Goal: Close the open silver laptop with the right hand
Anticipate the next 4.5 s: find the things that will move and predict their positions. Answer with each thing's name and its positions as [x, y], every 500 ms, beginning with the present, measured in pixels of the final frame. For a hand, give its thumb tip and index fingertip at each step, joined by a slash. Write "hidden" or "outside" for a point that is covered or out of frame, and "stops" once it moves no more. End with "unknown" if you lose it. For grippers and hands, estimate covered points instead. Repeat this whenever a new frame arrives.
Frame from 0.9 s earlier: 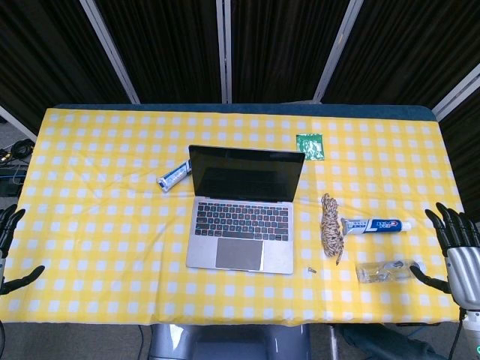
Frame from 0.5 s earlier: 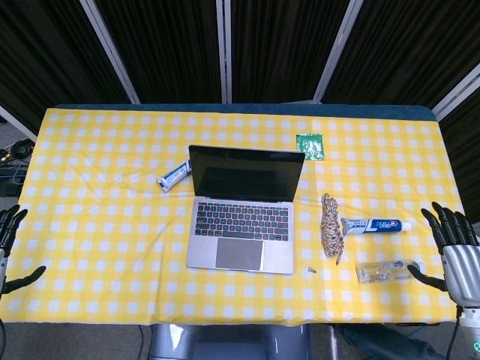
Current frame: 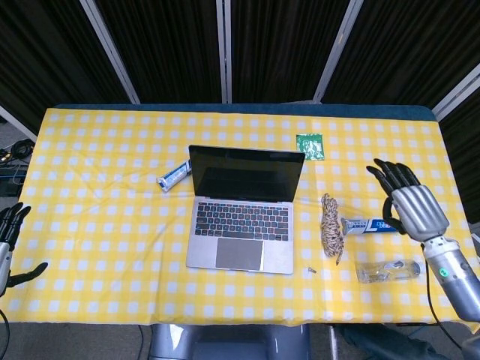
silver laptop: [244, 209] [244, 209] [244, 209] [244, 209] [239, 218] [233, 238] stops
left robot hand: [47, 264]/[30, 207] [46, 257]/[29, 202] [42, 256]/[24, 200] [41, 255]/[23, 200] [42, 255]/[24, 201] [43, 256]/[27, 202] [44, 257]/[28, 202] [45, 258]/[29, 202] stops
right robot hand: [386, 219]/[367, 167] [329, 176]/[306, 133] [306, 171]/[286, 134] [289, 169]/[271, 137] [284, 183]/[262, 153] [276, 213]/[248, 184] [276, 242]/[245, 217] [273, 261]/[244, 243] [271, 263]/[249, 251] [299, 247]/[278, 221]

